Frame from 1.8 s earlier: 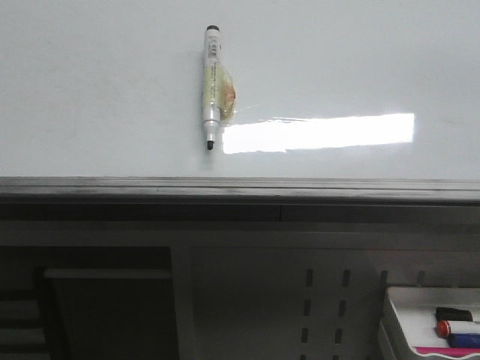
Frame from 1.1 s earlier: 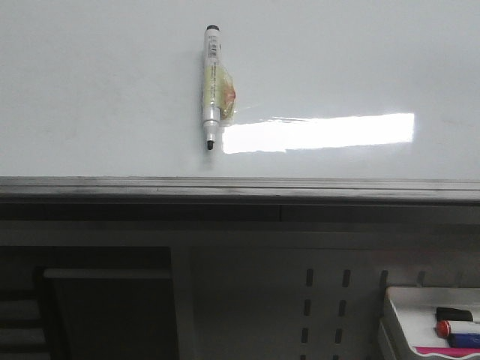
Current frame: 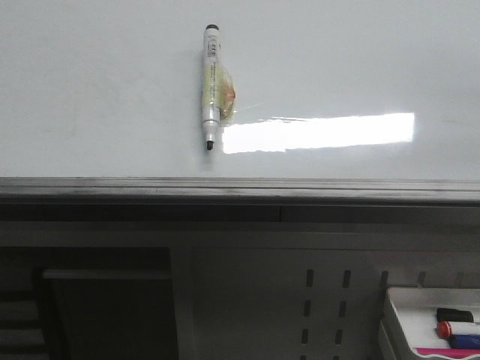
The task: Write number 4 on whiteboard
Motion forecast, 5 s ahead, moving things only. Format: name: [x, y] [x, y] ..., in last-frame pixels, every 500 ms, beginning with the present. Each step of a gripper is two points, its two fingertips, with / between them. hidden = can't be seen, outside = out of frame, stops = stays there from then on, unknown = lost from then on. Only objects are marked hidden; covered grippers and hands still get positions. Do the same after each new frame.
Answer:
white marker with taped red magnet: [213, 88] [213, 88] [213, 88] [212, 87] [215, 85] [265, 89] [327, 89] [343, 84] [343, 91] [346, 95] [335, 79]
left gripper: outside [61, 49]/[15, 72] [171, 71]/[118, 84] [218, 105]/[174, 110] [216, 116]/[188, 114] [215, 137]/[202, 109] [238, 152]/[235, 100] [250, 148]/[249, 90] [254, 154]/[252, 87] [271, 150]/[260, 47] outside
right gripper: outside outside outside outside outside outside [401, 47]/[424, 19] [287, 119]/[315, 67] [293, 93]/[316, 64] [303, 95]/[324, 60] [320, 66]/[336, 45]

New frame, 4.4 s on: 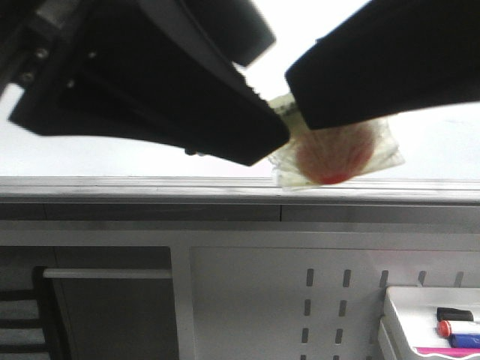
white marker with taped red magnet: [349, 97] [330, 83] [353, 62] [342, 54] [314, 76] [296, 108] [363, 106] [452, 80] [390, 52] [366, 62] [377, 142]
right gripper: [300, 101]/[323, 64] [315, 70]/[331, 47] [342, 49]/[356, 39] [331, 43]/[346, 35] [304, 66]/[321, 58] [286, 99]/[304, 89] [352, 96]/[372, 87] [444, 66]/[463, 62] [381, 39]/[401, 36] [356, 48]/[377, 46] [365, 130]/[389, 125]

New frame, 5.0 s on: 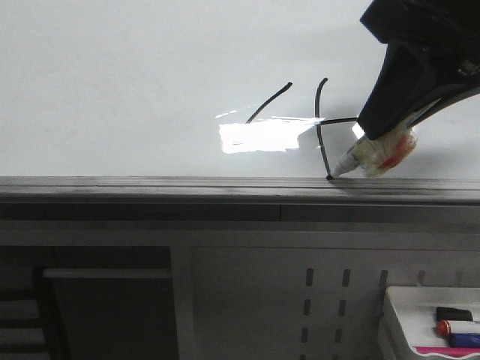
white marker with taped red magnet: [377, 142] [373, 92] [362, 50] [322, 43] [307, 54] [293, 65] [272, 69] [229, 49] [192, 34] [176, 57] [166, 73]
left gripper: outside outside [128, 60]/[133, 10] [233, 115]/[228, 51] [227, 126]/[221, 65] [221, 138]/[215, 78] [216, 138]/[207, 86] [214, 90]/[194, 73] [202, 62]/[176, 65] [186, 88]/[161, 89] [176, 106]/[151, 106]
right gripper: [365, 130]/[389, 125] [366, 81]/[387, 62] [358, 40]/[377, 9] [321, 34]/[341, 0] outside outside outside outside outside outside outside

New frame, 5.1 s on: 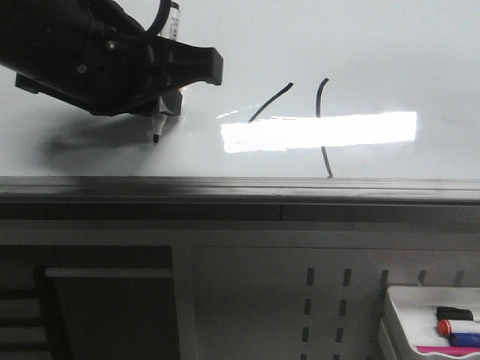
white marker with taped red magnet: [167, 73] [166, 76] [165, 87] stops
left gripper: [176, 106]/[151, 106] [180, 106]/[145, 107] [190, 96]/[122, 101] [185, 54]/[97, 65] outside outside outside outside outside outside outside

